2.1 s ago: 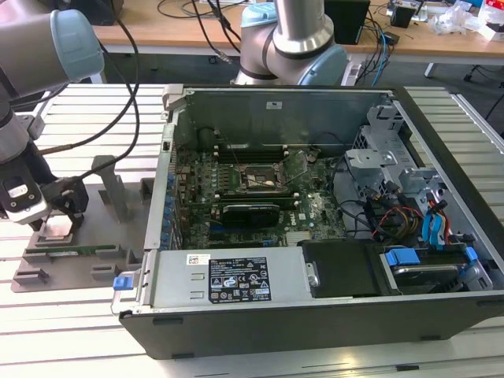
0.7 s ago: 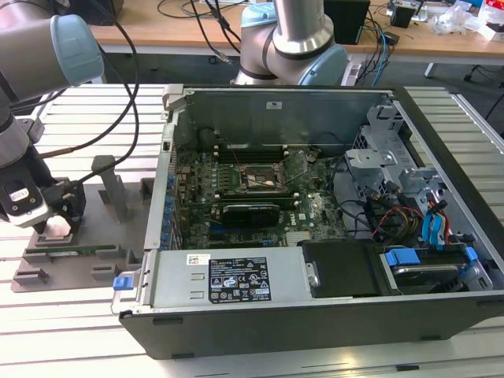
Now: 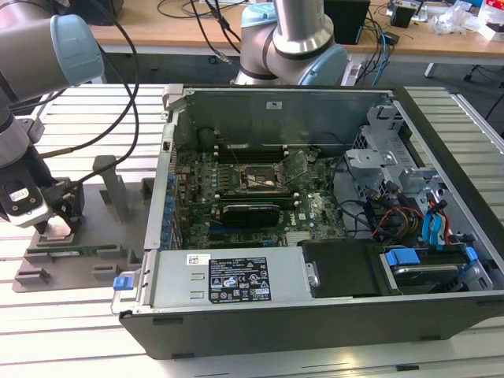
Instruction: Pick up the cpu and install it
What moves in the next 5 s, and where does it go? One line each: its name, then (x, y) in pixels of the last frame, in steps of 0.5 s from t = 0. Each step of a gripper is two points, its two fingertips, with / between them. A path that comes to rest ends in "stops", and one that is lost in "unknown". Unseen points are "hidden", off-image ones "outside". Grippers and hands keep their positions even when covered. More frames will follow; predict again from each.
silver square CPU chip: (58, 227) (58, 227) (57, 225) (54, 222) (51, 217) (48, 213) (46, 210) (44, 207) (42, 205) (40, 202) (38, 199)
gripper: (86, 236)/(61, 239) (86, 236)/(61, 239) (86, 236)/(61, 238) (83, 231)/(58, 234) (81, 228)/(55, 230) (80, 225)/(53, 228) (78, 222)/(51, 225) (77, 221)/(50, 223) (75, 218)/(48, 221) (74, 215)/(46, 218) (72, 214)/(45, 216)

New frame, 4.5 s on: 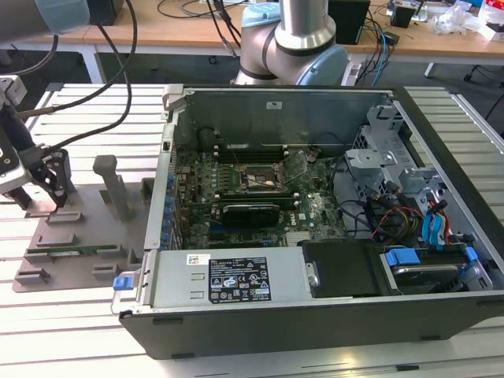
silver square CPU chip: (40, 202) (38, 199) (37, 197) (35, 195) (33, 192) (30, 189) (27, 184) (25, 181) (22, 178) (19, 174) (16, 170)
gripper: (74, 215)/(46, 218) (72, 214)/(45, 216) (71, 211)/(42, 214) (69, 209)/(40, 211) (67, 206)/(38, 209) (65, 203)/(36, 206) (63, 200)/(33, 203) (61, 197)/(31, 200) (59, 194)/(29, 197) (57, 191)/(26, 194) (55, 187)/(23, 190)

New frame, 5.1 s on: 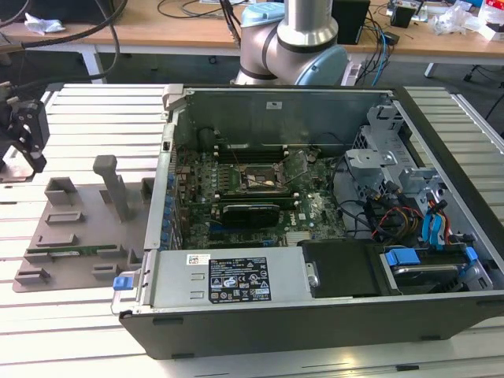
silver square CPU chip: (16, 169) (13, 165) (10, 160) (8, 156) (5, 152) (3, 144) (1, 133) (1, 133) (11, 133) (27, 133) (41, 132)
gripper: (54, 186)/(23, 189) (52, 183)/(20, 186) (50, 180)/(18, 183) (48, 176)/(15, 179) (46, 173)/(13, 175) (42, 166)/(8, 169) (36, 157)/(1, 160) (36, 157)/(1, 159) (50, 156)/(15, 159) (65, 156)/(31, 158) (75, 155)/(40, 158)

